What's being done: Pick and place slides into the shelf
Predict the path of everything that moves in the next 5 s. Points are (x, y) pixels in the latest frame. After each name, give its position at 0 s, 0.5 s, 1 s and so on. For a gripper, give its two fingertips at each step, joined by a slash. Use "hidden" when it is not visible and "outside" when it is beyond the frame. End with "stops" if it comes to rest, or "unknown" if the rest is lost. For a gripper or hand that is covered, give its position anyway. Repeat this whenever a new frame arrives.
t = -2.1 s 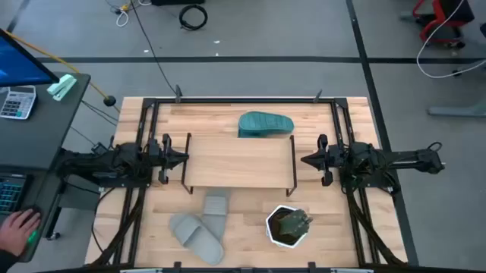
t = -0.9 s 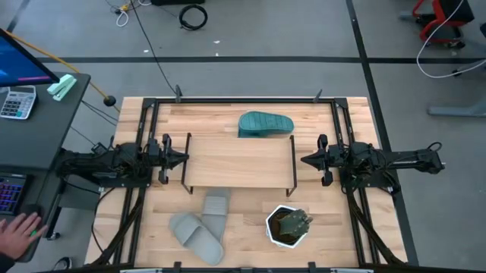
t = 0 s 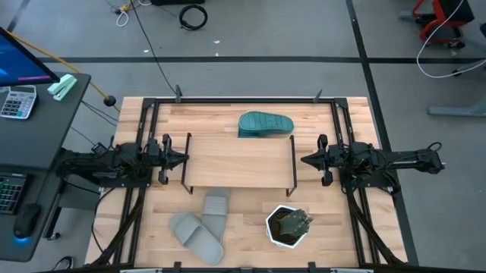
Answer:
robot's left gripper: (189, 157)/(189, 158) (189, 157)/(189, 158) (189, 157)/(189, 158) (189, 157)/(189, 158) (189, 157)/(189, 158) (189, 157)/(189, 158) (189, 157)/(189, 158) (188, 156)/(188, 156) (182, 149)/(181, 151) (154, 131)/(154, 133) (153, 119)/(153, 120)
robot's right gripper: (300, 160)/(300, 159) (300, 160)/(300, 159) (300, 160)/(300, 159) (300, 160)/(300, 159) (300, 160)/(300, 159) (300, 160)/(300, 159) (300, 160)/(300, 159) (300, 160)/(300, 159) (306, 152)/(306, 152) (334, 110)/(334, 110) (330, 98)/(331, 97)

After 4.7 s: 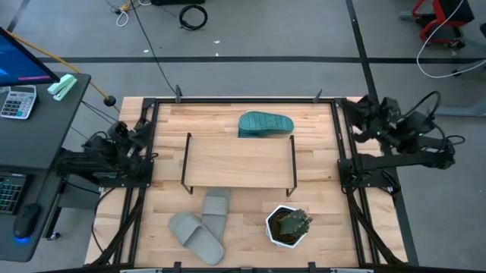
robot's left gripper: (155, 124)/(154, 125) (161, 111)/(161, 115) (184, 125)/(185, 131) (175, 171)/(176, 174) (163, 207)/(166, 213) (172, 219)/(174, 223) (166, 220)/(170, 226) (172, 228)/(175, 233) (175, 229)/(180, 235) (174, 226)/(180, 232) (178, 227)/(184, 232)
robot's right gripper: (339, 99)/(339, 99) (329, 102)/(329, 101) (329, 117)/(330, 114) (322, 128)/(324, 123) stops

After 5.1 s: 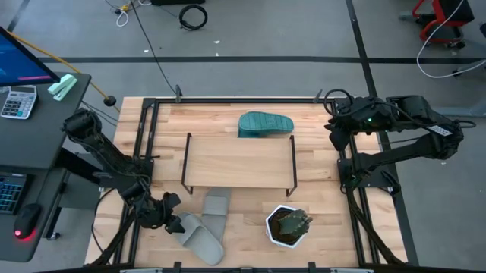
gray slide sandal: (197, 238) (198, 240) (197, 242) (194, 244) (200, 230) (206, 214) (211, 198) (215, 184) (221, 172) (227, 159) (244, 134)
robot's left gripper: (179, 228)/(184, 233) (181, 232)/(184, 235) (179, 238)/(179, 238) (174, 243)/(174, 243) (180, 225)/(180, 225) (183, 212)/(183, 212) (185, 194)/(184, 194) (186, 180)/(186, 180) (186, 161)/(186, 161) (201, 158)/(200, 158) (219, 133)/(219, 133)
robot's right gripper: (324, 127)/(328, 122) (324, 126)/(328, 121) (324, 125)/(328, 120) (324, 125)/(328, 120) (324, 125)/(328, 120) (324, 125)/(328, 120) (324, 125)/(328, 120) (322, 124)/(326, 119) (317, 120)/(320, 115) (308, 120)/(311, 115) (304, 115)/(307, 109)

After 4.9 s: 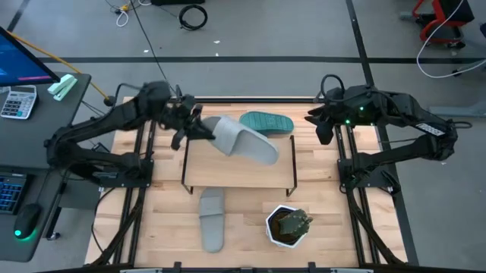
gray slide sandal: (240, 140) (258, 114) (270, 117) (270, 115) (270, 113) (273, 112) (276, 110) (277, 113) (275, 125) (273, 137) (275, 138)
robot's left gripper: (216, 137)/(216, 137) (236, 112)/(235, 112) (248, 112)/(247, 112) (251, 108)/(251, 108) (254, 106)/(254, 107) (253, 108)/(253, 108) (257, 111)/(257, 111) (257, 113)/(257, 114) (252, 119)/(252, 119) (256, 133)/(256, 133) (257, 132)/(257, 132)
robot's right gripper: (304, 118)/(307, 113) (302, 107)/(304, 102) (294, 103)/(296, 93) (284, 115)/(285, 106) (280, 116)/(281, 107) (286, 113)/(289, 104) (281, 111)/(283, 103) (282, 115)/(282, 111) (282, 120)/(282, 108) (274, 110)/(275, 102) (261, 114)/(261, 107)

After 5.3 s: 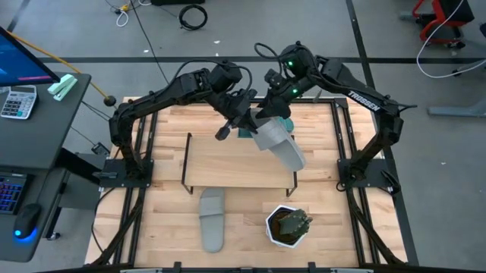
gray slide sandal: (276, 139) (276, 140) (273, 140) (271, 136) (270, 127) (274, 115) (282, 106) (282, 110) (278, 123) (277, 132) (276, 142)
robot's left gripper: (257, 132)/(257, 132) (257, 133)/(257, 133) (257, 133)/(257, 133) (261, 122)/(258, 128) (258, 93)/(256, 103) (234, 116)/(233, 120) (244, 135)/(244, 135) (226, 123)/(226, 124) stops
robot's right gripper: (255, 116)/(255, 109) (253, 114)/(253, 109) (254, 112)/(253, 111) (253, 109)/(253, 107) (256, 96)/(257, 95) (264, 84)/(265, 83) (278, 74)/(278, 73) (284, 75)/(285, 74) (275, 91)/(276, 90) (273, 99)/(274, 99) (275, 109)/(276, 110)

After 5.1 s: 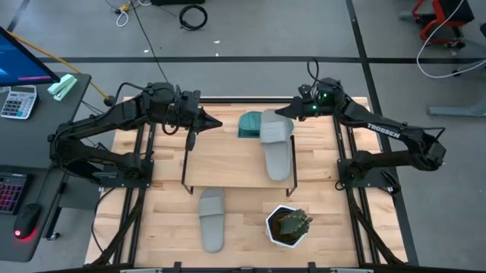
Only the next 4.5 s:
robot's left gripper: (222, 125)/(222, 125) (222, 125)/(222, 125) (222, 124)/(222, 125) (222, 123)/(222, 124) (222, 123)/(222, 123) (222, 122)/(222, 123) (222, 118)/(222, 118) (221, 115)/(221, 116) stops

